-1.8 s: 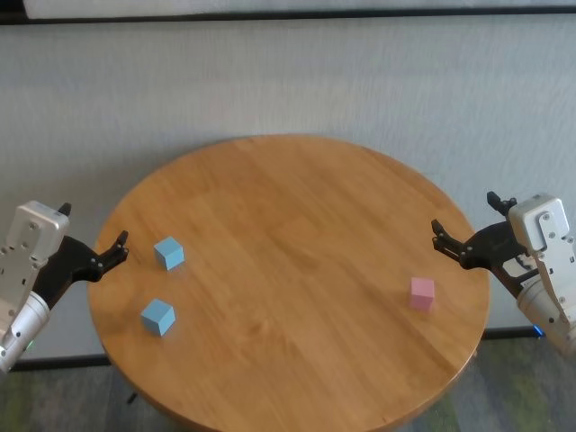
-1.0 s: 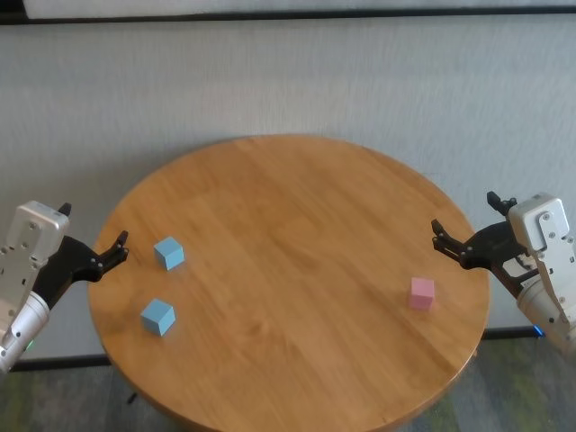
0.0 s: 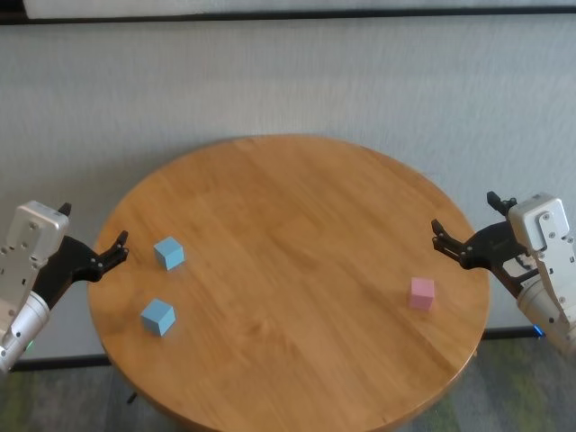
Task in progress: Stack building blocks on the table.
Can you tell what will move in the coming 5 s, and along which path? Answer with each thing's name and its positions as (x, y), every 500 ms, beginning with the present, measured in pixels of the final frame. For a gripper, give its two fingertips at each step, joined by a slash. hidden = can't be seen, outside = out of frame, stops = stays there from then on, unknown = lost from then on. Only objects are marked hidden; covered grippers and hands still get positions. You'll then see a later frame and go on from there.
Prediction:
robot's left gripper: (65, 205)/(117, 230) (65, 205)/(117, 230) (65, 205)/(117, 230) (66, 206)/(118, 232) (71, 226)/(123, 248) (91, 260)/(141, 278) (112, 282)/(160, 304) (118, 287)/(165, 309) (126, 290)/(172, 312) (131, 295)/(176, 318) (132, 296)/(177, 319)

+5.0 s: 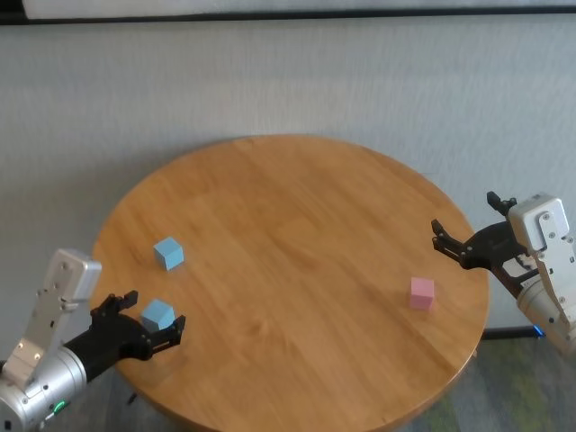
robot's left gripper: (132, 296)/(177, 319) (130, 293)/(175, 315) (129, 290)/(173, 313) (130, 297)/(173, 319) (128, 304)/(171, 326) (127, 307)/(169, 328) (130, 308)/(167, 327) (134, 308)/(164, 323) (137, 303)/(158, 314) (141, 305)/(158, 314) (145, 302)/(162, 312)

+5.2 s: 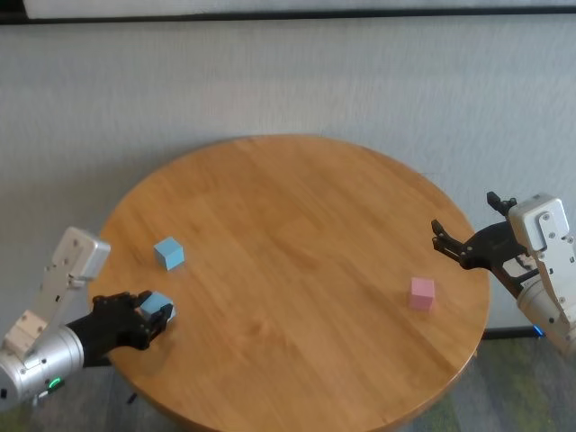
light blue cube: (157, 309) (185, 292) (234, 285) (256, 285) (266, 297) (270, 301) (274, 298) (277, 301) (280, 305) stops
robot's left gripper: (149, 297)/(166, 307) (179, 280)/(194, 292) (225, 270)/(238, 285) (252, 271)/(264, 287) (263, 281)/(274, 297) (267, 287)/(278, 302) (271, 284)/(282, 299) (273, 285)/(285, 300) (271, 279)/(289, 301) (250, 237)/(281, 266) (187, 181)/(232, 204)

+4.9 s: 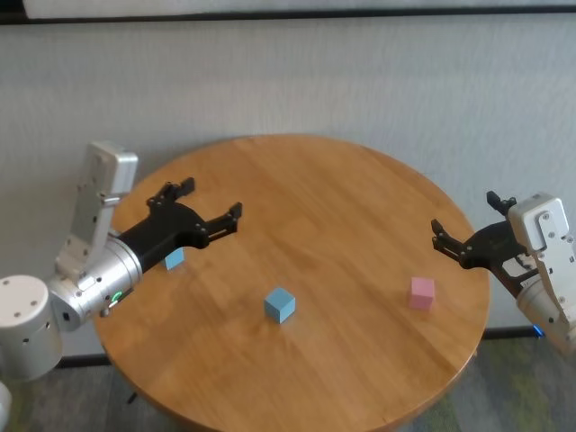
robot's left gripper: (201, 190)/(244, 214) (145, 162)/(196, 180) (132, 156)/(184, 173) (135, 158)/(187, 175) stops
robot's right gripper: (433, 225)/(482, 200) (433, 225)/(482, 200) (429, 227)/(478, 202) (414, 243)/(464, 226) (403, 270)/(455, 260) (409, 287)/(461, 281) (406, 291)/(458, 287) (400, 290)/(452, 287) (395, 290)/(447, 288) stops

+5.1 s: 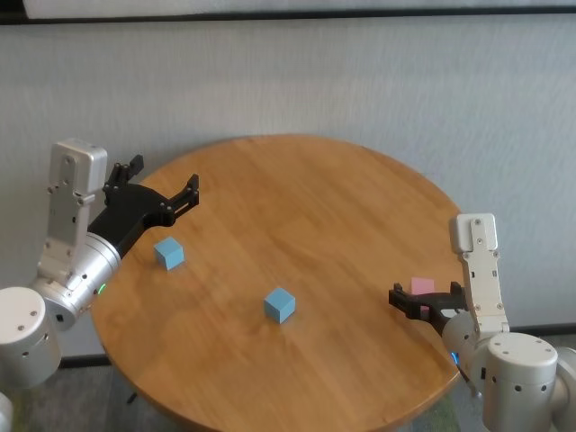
pink cube: (421, 293) (421, 293) (424, 293) (425, 293) (417, 289) (365, 283) (329, 283) (303, 297) (291, 294) (287, 293) (283, 292)
robot's right gripper: (395, 289)/(446, 287) (399, 288)/(442, 287) (407, 288)/(433, 287) (411, 288)/(430, 287) (400, 284)/(418, 282) (357, 277)/(374, 272) (317, 286)/(331, 276) (293, 303)/(305, 290) (278, 304)/(289, 290) (272, 300)/(283, 286) (271, 299)/(283, 285)

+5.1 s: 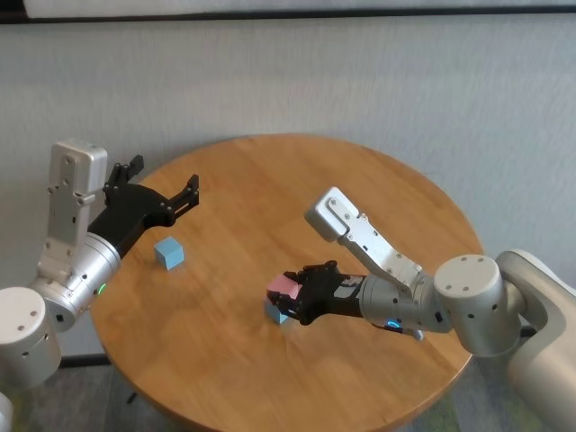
robot's left gripper: (137, 159)/(189, 177) (137, 159)/(189, 177) (137, 159)/(189, 177) (137, 159)/(189, 177) (137, 159)/(189, 177) (137, 159)/(189, 177) (137, 159)/(189, 177) (137, 159)/(189, 177) (137, 159)/(189, 177) (137, 160)/(188, 177) (124, 183)/(174, 200)
robot's right gripper: (271, 299)/(282, 285) (271, 299)/(282, 285) (271, 299)/(282, 286) (271, 300)/(283, 287) (268, 303)/(285, 284) (263, 303)/(291, 272) (268, 271)/(305, 235) (300, 216)/(346, 184) (328, 186)/(379, 159) stops

